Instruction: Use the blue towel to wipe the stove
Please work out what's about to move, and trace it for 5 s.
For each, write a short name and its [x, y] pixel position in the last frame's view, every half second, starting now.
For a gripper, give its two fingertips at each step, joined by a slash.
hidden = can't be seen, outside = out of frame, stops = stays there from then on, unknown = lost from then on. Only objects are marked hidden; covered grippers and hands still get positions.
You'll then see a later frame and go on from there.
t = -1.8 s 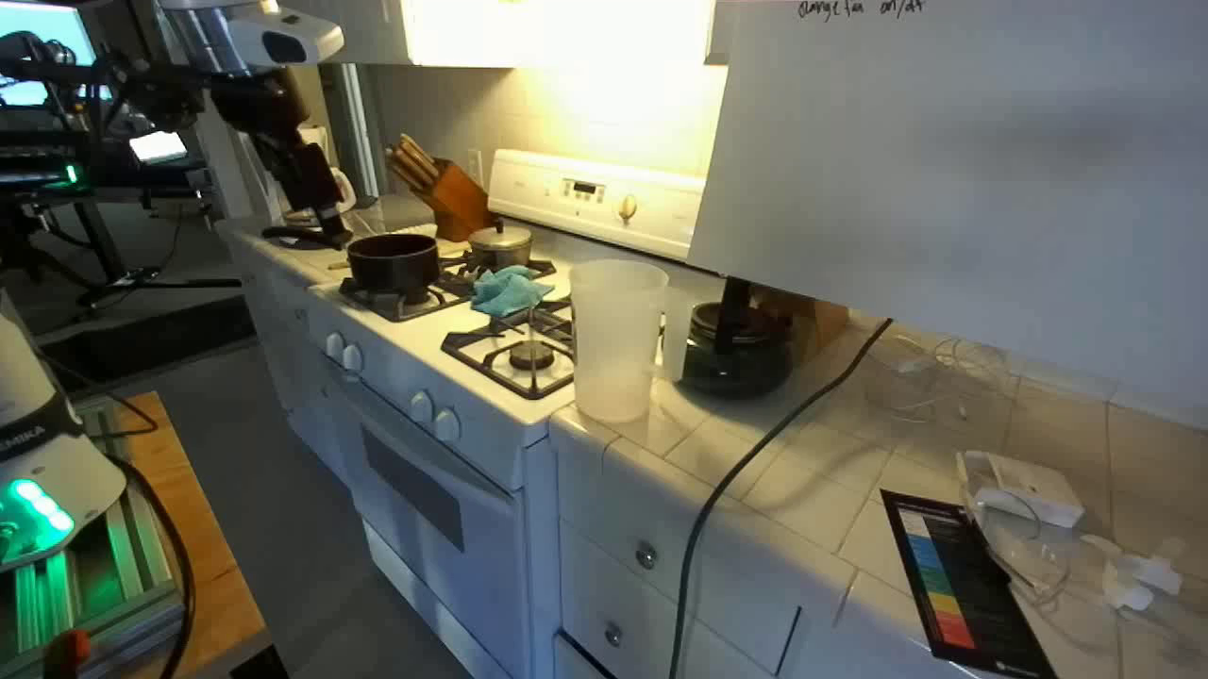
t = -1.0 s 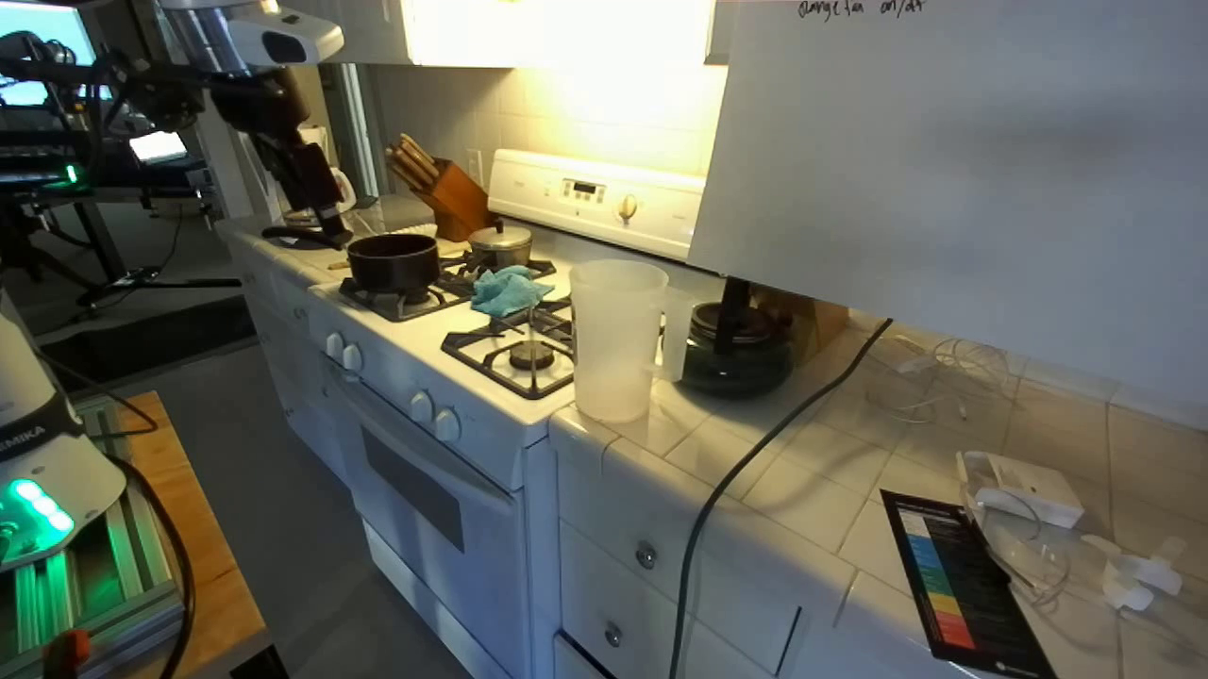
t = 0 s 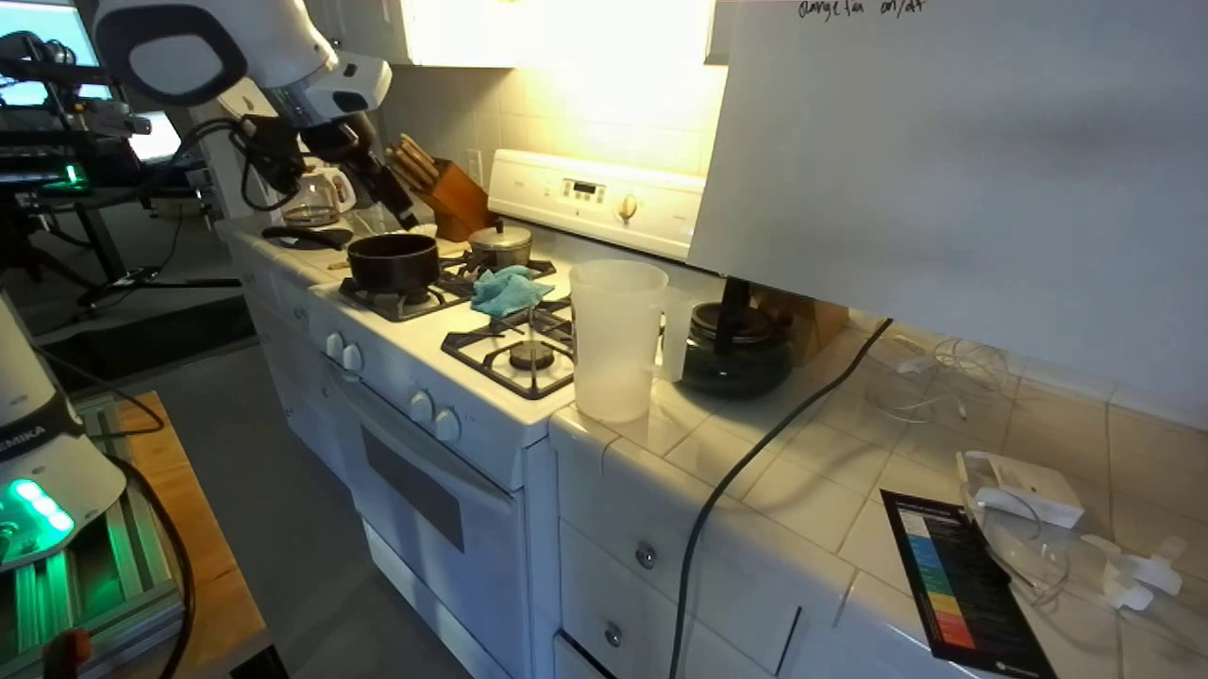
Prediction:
blue towel: [510, 290] [510, 290] [510, 290] [510, 290] [510, 290] [510, 290] [510, 290] [510, 290] [511, 290] [535, 273] [547, 241]
gripper: [411, 227]/[383, 201] [428, 249]/[405, 224] [451, 252]/[429, 229] [464, 271]/[451, 247] [479, 304]/[479, 279] [490, 276]/[494, 251] [491, 290]/[498, 266] [499, 308]/[505, 289] [503, 303]/[505, 298] [529, 268]/[530, 264] [555, 202]/[554, 197]

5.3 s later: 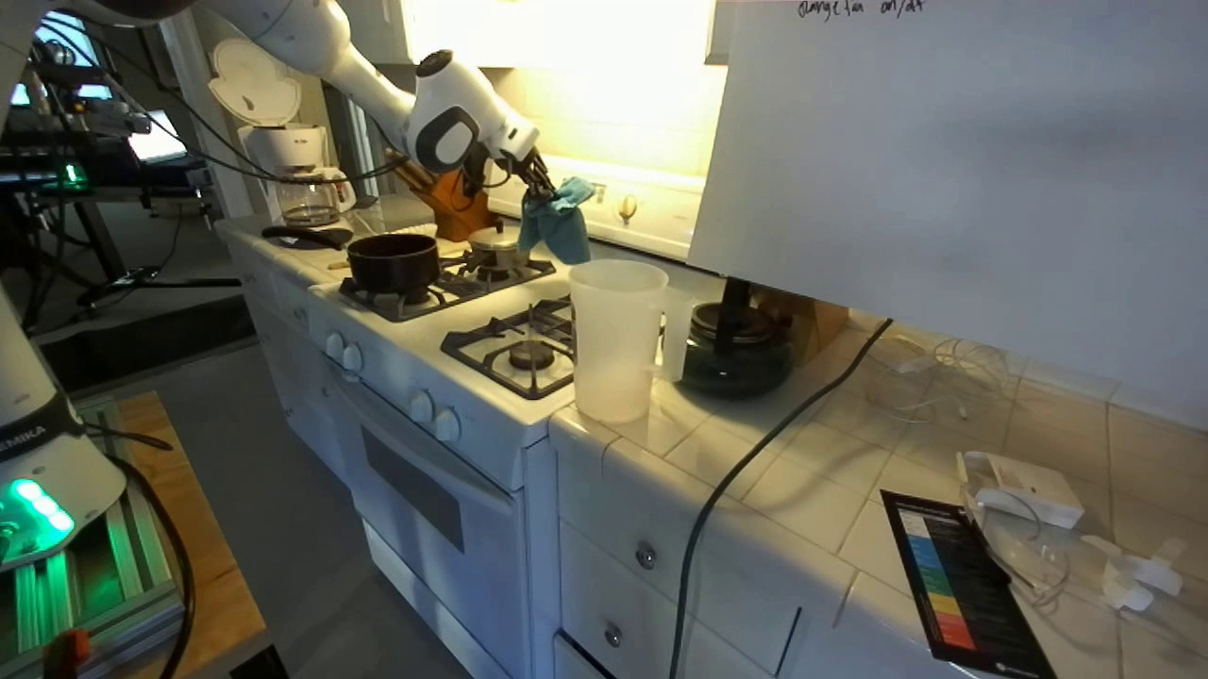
blue towel: [555, 219] [560, 214] [583, 204] [604, 215] [615, 205] [641, 189] [638, 189] [634, 190] [612, 185] [569, 184] [568, 186]
gripper: [556, 200]/[556, 196] [560, 194]/[559, 190] [578, 187]/[576, 183] [605, 201]/[604, 197] [616, 187]/[615, 183] [656, 166]/[655, 161] [669, 197]/[669, 193] [632, 186]/[632, 181] [609, 162]/[608, 157] [555, 159]/[554, 154] [570, 163]/[569, 158]

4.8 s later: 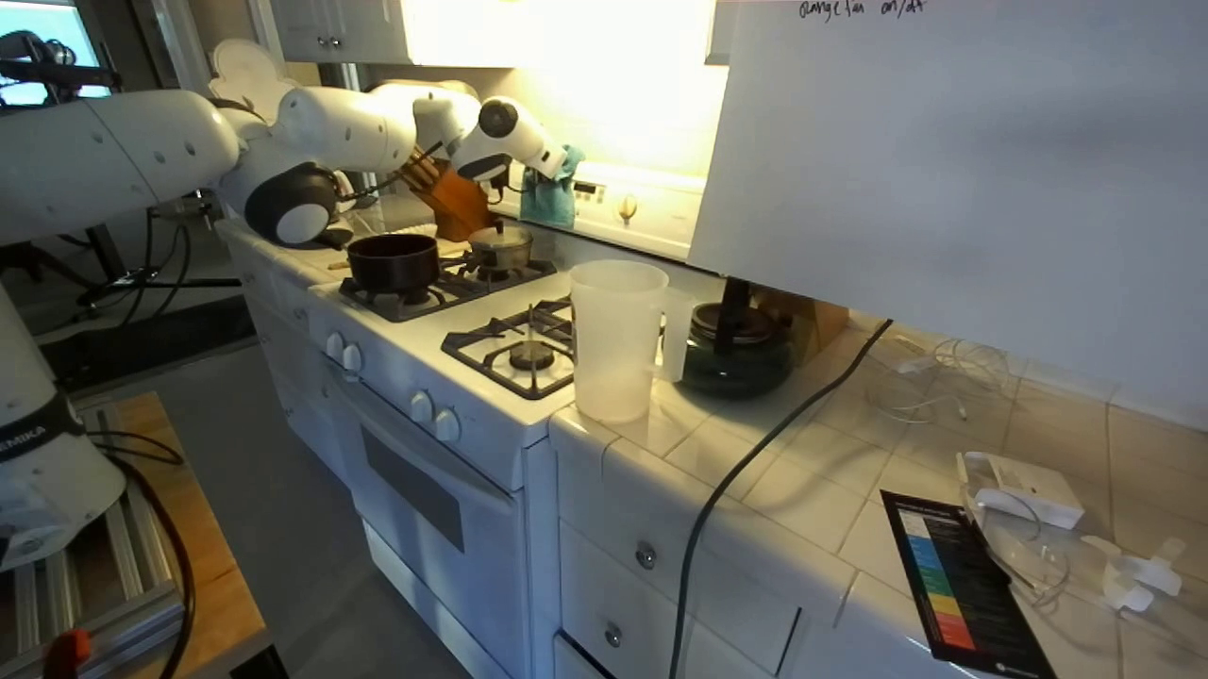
blue towel: [551, 189] [592, 182] [643, 190] [679, 212] [654, 230] [643, 251] [642, 266] [641, 289] [649, 294] [622, 284] [600, 274]
gripper: [553, 165]/[552, 161] [597, 153]/[595, 148] [656, 176]/[654, 172] [681, 209]/[679, 205] [639, 235]/[638, 230] [626, 238]/[626, 233] [626, 263]/[628, 258] [635, 283]/[637, 278] [649, 291]/[651, 286] [617, 277]/[619, 272] [576, 257]/[578, 252]

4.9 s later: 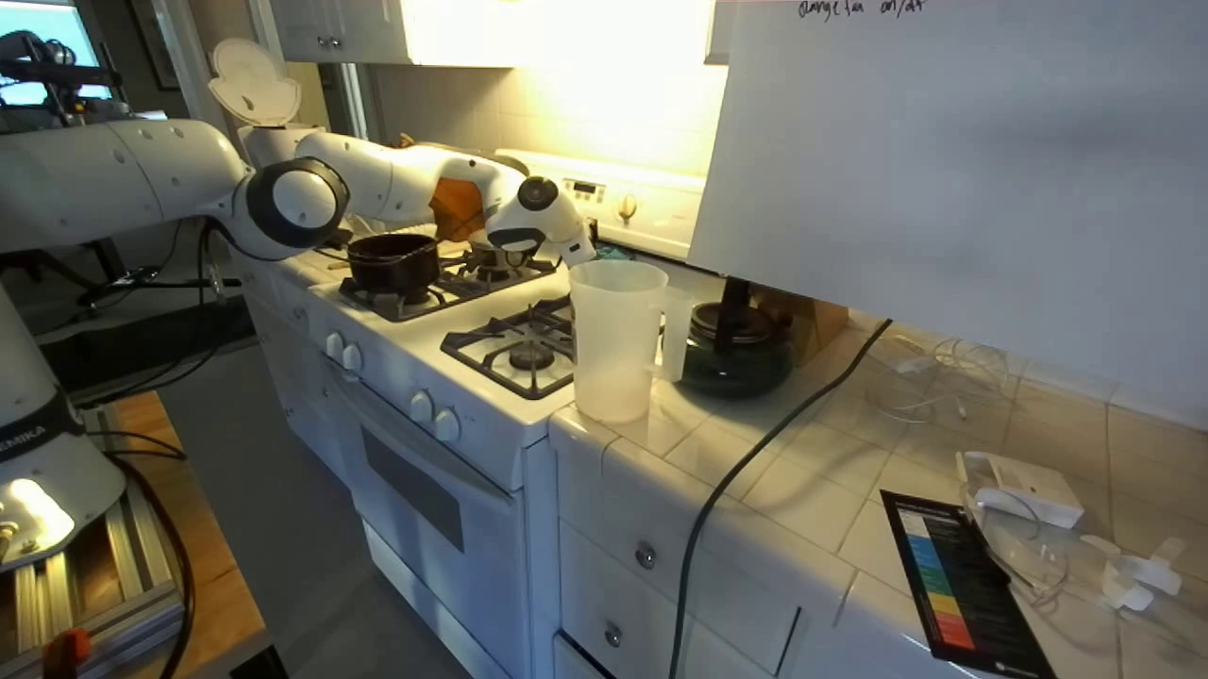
blue towel: [604, 275] [590, 272] [604, 272] [650, 284] [678, 294] [640, 282] [605, 272] [580, 267] [577, 271] stops
gripper: [591, 260]/[593, 256] [559, 265]/[560, 261] [596, 258]/[596, 253] [644, 264]/[643, 260] [671, 283]/[670, 277] [640, 264]/[640, 259] [605, 250]/[606, 245] [586, 253]/[586, 250] [581, 255]/[577, 245] [584, 243]/[576, 218] [572, 241]/[562, 215]

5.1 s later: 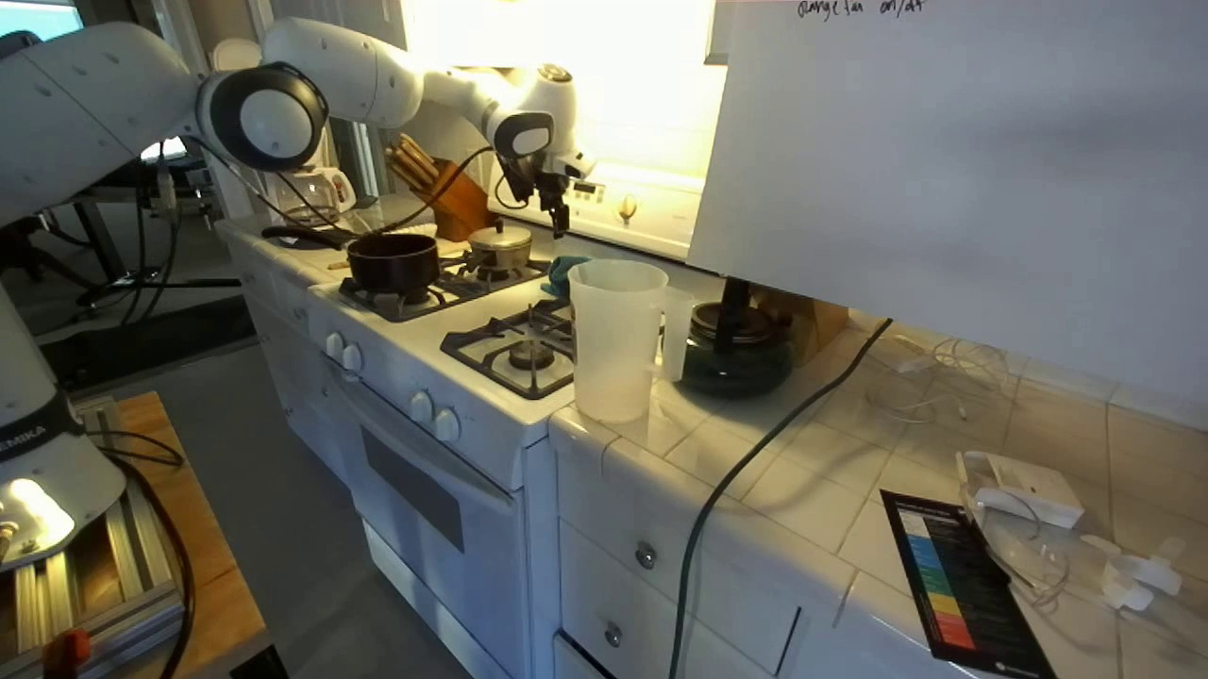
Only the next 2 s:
gripper: [560, 238]/[548, 213] [521, 228]/[507, 203] [490, 234]/[479, 208] [446, 236]/[438, 210] [402, 240]/[399, 212]

